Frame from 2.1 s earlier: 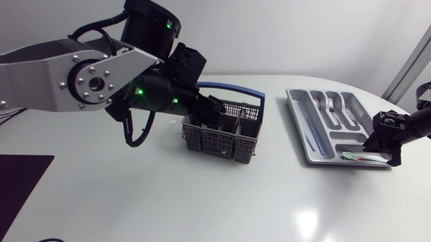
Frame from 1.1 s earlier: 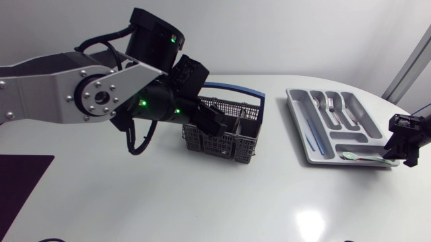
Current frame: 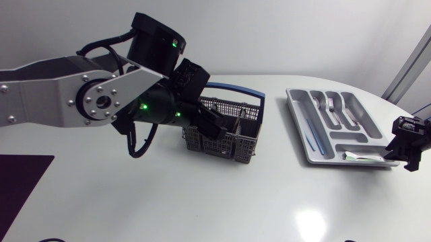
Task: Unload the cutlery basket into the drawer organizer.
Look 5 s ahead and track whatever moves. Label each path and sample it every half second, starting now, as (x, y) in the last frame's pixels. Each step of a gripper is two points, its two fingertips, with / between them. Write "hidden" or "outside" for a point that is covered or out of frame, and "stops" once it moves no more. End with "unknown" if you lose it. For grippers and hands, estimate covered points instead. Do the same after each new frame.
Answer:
gray cutlery basket with blue handle: (223, 126) (223, 126) (223, 126) (223, 126) (223, 126) (223, 126) (224, 125) (223, 126) (221, 129) (223, 133) (230, 138)
small metal spoon: (220, 138) (220, 138) (220, 138) (220, 138) (220, 138) (221, 137) (221, 137) (220, 138) (219, 142) (221, 146) (227, 151)
robot's left gripper: (211, 111)/(229, 123) (216, 108)/(233, 121) (203, 109)/(218, 120) (185, 111)/(200, 120) (184, 112)/(199, 121) (183, 116)/(198, 125) (183, 115)/(198, 124) stops
robot's right gripper: (384, 160)/(386, 152) (356, 161)/(363, 144) (279, 144)/(293, 127) (231, 130)/(250, 119) (225, 127)/(243, 119) (229, 122)/(243, 116) (230, 122)/(244, 116) (227, 122)/(239, 117) (228, 123)/(237, 120) (231, 128)/(238, 125) (234, 136)/(246, 129)

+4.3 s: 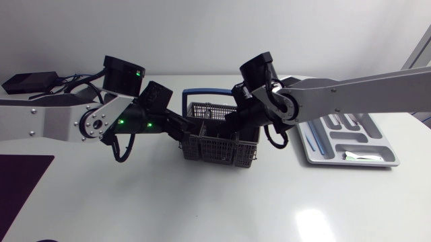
gray cutlery basket with blue handle: (220, 132) (227, 136) (234, 140) (234, 142) (213, 135) (207, 134) (207, 134) (207, 134) (216, 132) (219, 129) (220, 129)
small metal spoon: (218, 145) (224, 149) (230, 154) (231, 156) (212, 148) (207, 147) (207, 147) (207, 147) (219, 143) (224, 138) (224, 138)
robot's left gripper: (182, 117)/(197, 126) (181, 116)/(196, 126) (176, 112)/(191, 122) (183, 116)/(198, 126) (179, 120)/(194, 130) (169, 115)/(185, 124) (156, 113)/(171, 123) (147, 128)/(159, 136) (168, 132)/(180, 142) (176, 138)/(187, 148) (175, 120)/(188, 131)
robot's right gripper: (229, 125)/(237, 122) (233, 132)/(240, 128) (241, 139)/(258, 127) (233, 149)/(248, 138) (207, 148)/(223, 133) (191, 154)/(207, 135) (237, 167)/(253, 145) (263, 160)/(277, 147) (256, 144)/(267, 137) (260, 132)/(274, 125) (247, 118)/(265, 110)

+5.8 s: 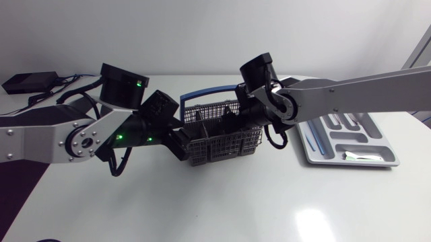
small metal spoon: (225, 138) (225, 138) (225, 137) (223, 136) (224, 136) (223, 136) (223, 135) (223, 135) (225, 134) (230, 133) (235, 132)
robot's left gripper: (185, 124)/(197, 136) (188, 126)/(201, 138) (189, 127)/(202, 138) (193, 130)/(205, 142) (193, 130)/(205, 142) (193, 130)/(205, 142) (193, 130)/(206, 142) (195, 132)/(207, 144) (197, 134)/(210, 146) (195, 138)/(208, 150) (195, 133)/(208, 146)
robot's right gripper: (228, 124)/(246, 119) (229, 121)/(243, 117) (228, 121)/(238, 118) (230, 118)/(232, 117) (229, 119)/(237, 117) (226, 115)/(239, 111) (226, 113)/(236, 110) (229, 114)/(233, 113) (231, 112)/(231, 111) (233, 109)/(233, 109) (232, 92)/(232, 92)

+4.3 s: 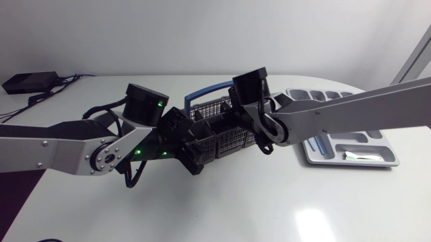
small metal spoon: (228, 133) (233, 132) (237, 131) (242, 130) (238, 138) (238, 138) (238, 138) (238, 138) (226, 138) (215, 148) (212, 165)
robot's left gripper: (196, 138)/(209, 150) (196, 138)/(208, 150) (196, 126)/(211, 140) (217, 124)/(233, 138) (229, 130)/(245, 143) (234, 133)/(246, 141) (239, 137)/(246, 141) (243, 140)/(243, 140) (230, 142)/(230, 142) (219, 150)/(219, 150) (214, 173)/(214, 173)
robot's right gripper: (233, 112)/(233, 112) (234, 100)/(234, 100) (235, 94)/(235, 94) (247, 108)/(247, 108) (241, 116)/(241, 116) (243, 115)/(243, 115) (242, 115)/(242, 115) (243, 115)/(243, 115) (245, 114)/(255, 110) (249, 153)/(262, 130) (238, 165)/(245, 139)

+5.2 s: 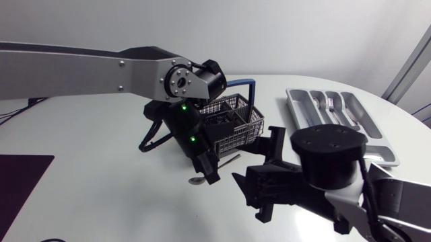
small metal spoon: (212, 171) (213, 175) (213, 177) (222, 171) (246, 160) (275, 148) (324, 140) (356, 142) (359, 151) (358, 155) (358, 155)
robot's left gripper: (215, 176)/(215, 176) (213, 181)/(213, 181) (214, 184)/(214, 184) (215, 177)/(217, 180) (207, 121)/(216, 130) (187, 100)/(199, 107) (181, 103)/(193, 109) (179, 107)/(191, 113) (178, 107)/(190, 113) (172, 105)/(185, 112) (160, 118)/(173, 125)
robot's right gripper: (233, 175)/(237, 148) (224, 181)/(224, 164) (220, 174)/(220, 171) (221, 174)/(221, 174) (231, 179)/(231, 179) (279, 150)/(279, 150) (328, 142)/(328, 142) (362, 142)/(362, 142) (363, 154)/(363, 154) (368, 148)/(372, 131) (339, 124)/(353, 102)

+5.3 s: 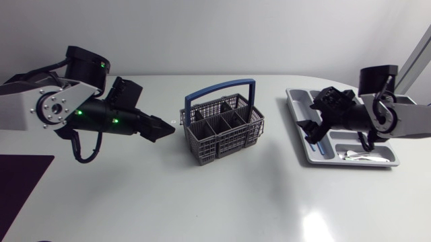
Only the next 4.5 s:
gray cutlery basket with blue handle: (223, 125) (223, 125) (218, 125) (212, 125) (206, 124) stops
robot's left gripper: (163, 125)/(176, 130) (172, 137)/(184, 143) (160, 131)/(172, 135) (155, 124)/(167, 126) (159, 125)/(171, 128) (159, 125)/(170, 128) (154, 125)/(167, 128) (139, 121)/(156, 125) (107, 107)/(132, 117) (90, 122)/(117, 134)
robot's right gripper: (296, 125)/(310, 109) (265, 114)/(270, 111) (246, 132)/(249, 129) (239, 136)/(242, 133) (243, 132)/(246, 129) (242, 133)/(245, 130) (242, 139)/(253, 128) (256, 133)/(276, 116) (303, 112)/(333, 96) (337, 122)/(380, 107)

